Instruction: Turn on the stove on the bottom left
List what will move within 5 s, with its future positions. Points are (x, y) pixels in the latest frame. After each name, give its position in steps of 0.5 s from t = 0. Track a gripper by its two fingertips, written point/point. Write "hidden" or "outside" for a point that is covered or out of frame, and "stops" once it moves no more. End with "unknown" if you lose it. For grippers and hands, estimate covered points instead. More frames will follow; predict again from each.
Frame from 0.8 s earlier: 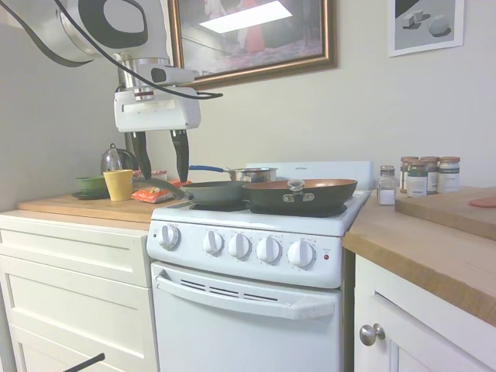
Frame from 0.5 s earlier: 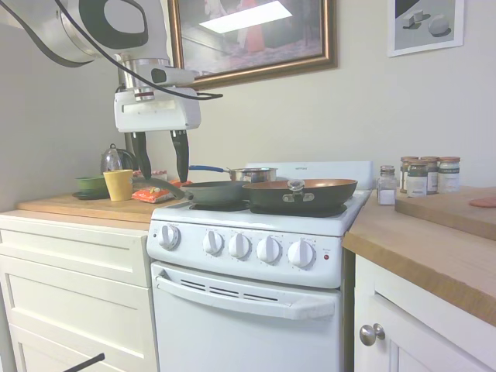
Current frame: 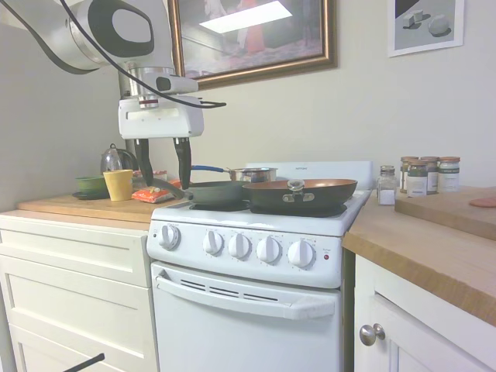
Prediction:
gripper: (183, 184)/(154, 182) (199, 200)/(171, 197) (209, 212)/(182, 208) (214, 217)/(187, 213) (210, 217)/(191, 214) (208, 216)/(199, 215) (207, 220)/(206, 220) (207, 224)/(207, 224) (212, 228)/(212, 228) stops

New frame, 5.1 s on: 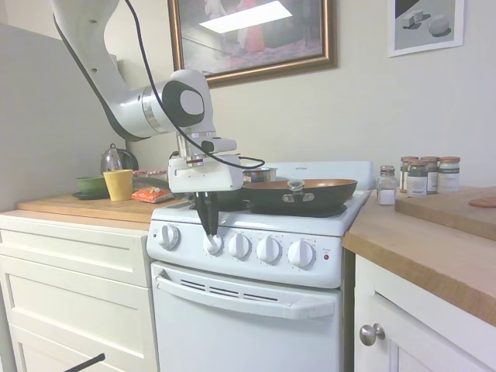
gripper: (211, 230)/(211, 230) (209, 229)/(209, 229) (205, 232)/(205, 232) (202, 239)/(202, 239) (203, 242)/(203, 242) (204, 244)/(204, 244) (205, 248)/(205, 248) (199, 246)/(199, 246) (186, 238)/(186, 238) (180, 244)/(180, 244) (177, 234)/(177, 234)

